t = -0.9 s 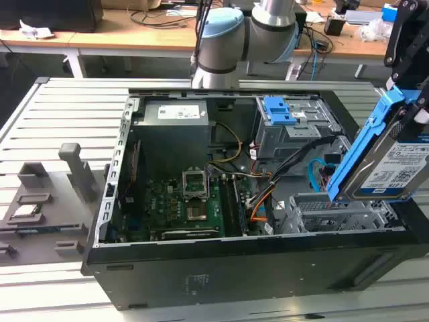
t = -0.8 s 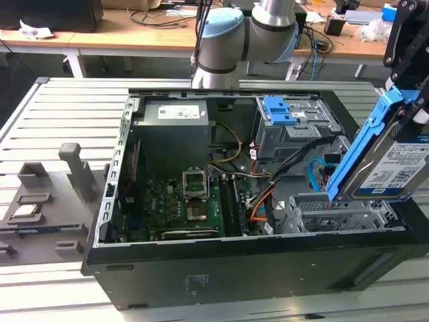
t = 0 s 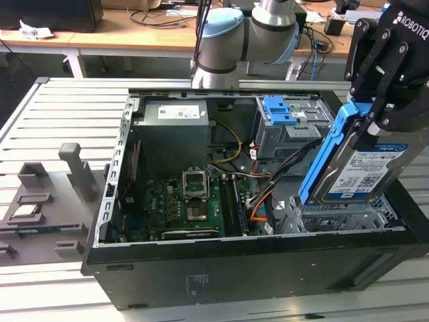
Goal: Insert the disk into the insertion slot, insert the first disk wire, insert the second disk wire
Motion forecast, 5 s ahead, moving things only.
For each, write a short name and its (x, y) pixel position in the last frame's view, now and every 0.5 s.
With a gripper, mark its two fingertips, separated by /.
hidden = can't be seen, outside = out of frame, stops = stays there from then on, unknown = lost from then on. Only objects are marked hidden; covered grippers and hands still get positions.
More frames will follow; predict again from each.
hard disk in blue caddy: (362, 157) (359, 161) (355, 165) (352, 169) (349, 173) (345, 179) (340, 186) (337, 193) (325, 212) (318, 224) (318, 224)
black Robotiq gripper: (360, 147)/(357, 139) (356, 151)/(354, 143) (353, 156)/(350, 148) (349, 161)/(347, 153) (346, 165)/(343, 157) (342, 172)/(339, 164) (338, 179)/(335, 171) (334, 186)/(332, 178) (334, 187)/(327, 172) (333, 187)/(325, 170) (331, 183)/(326, 173)

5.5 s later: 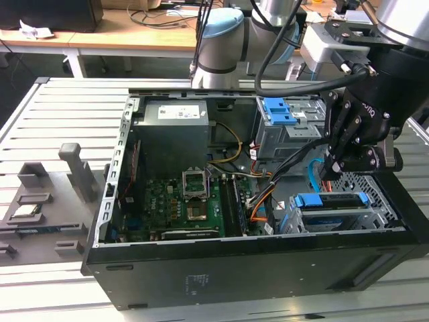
black Robotiq gripper: (328, 179)/(327, 176) (333, 174)/(332, 171) (338, 170)/(336, 166) (343, 165)/(341, 162) (345, 162)/(343, 158) (342, 162)/(339, 156) (340, 162)/(336, 155) (337, 161)/(333, 153) stops

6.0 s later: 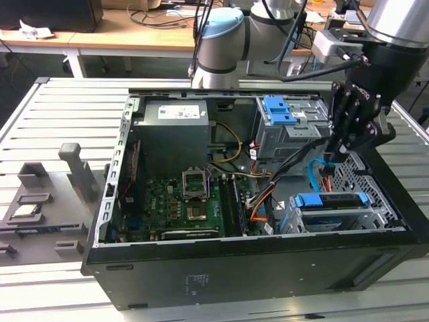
multicolored disk power cable: (328, 172) (328, 172) (328, 172) (328, 172) (328, 174) (330, 178) (335, 184) stops
black Robotiq gripper: (334, 162)/(332, 158) (333, 161)/(331, 157) (332, 161)/(331, 158) (332, 163)/(331, 159) (334, 166)/(332, 162) (338, 174)/(336, 171) (345, 191)/(343, 187) (347, 195)/(345, 191) stops

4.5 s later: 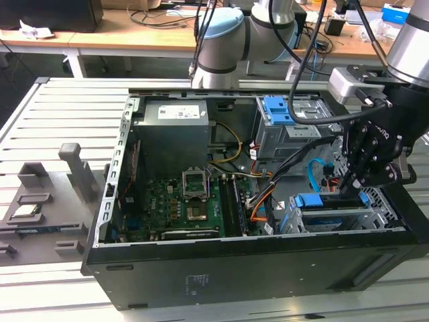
black Robotiq gripper: (349, 196)/(347, 193) (349, 197)/(347, 193) (349, 198)/(347, 194) (351, 198)/(348, 193) (353, 197)/(349, 189) (358, 181)/(355, 174) (363, 174)/(359, 168) (363, 174)/(359, 168) (362, 174)/(358, 167) (362, 174)/(354, 160) (348, 174)/(341, 159)

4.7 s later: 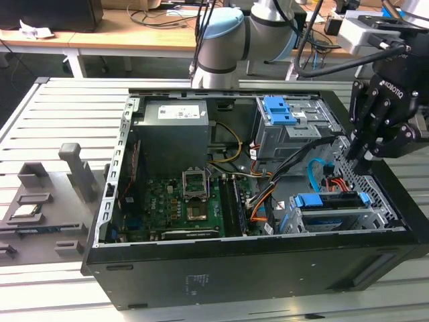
blue SATA data cable: (318, 172) (318, 172) (318, 173) (318, 174) (319, 176) (320, 179) (322, 179) stops
black Robotiq gripper: (361, 174)/(352, 158) (340, 175)/(333, 160) (327, 176)/(323, 165) (328, 179)/(325, 172) (328, 185)/(326, 180) (330, 192)/(328, 188) (333, 194)/(331, 190) (334, 197)/(332, 193) (334, 199)/(332, 194) (336, 197)/(334, 191) (342, 188)/(338, 180)

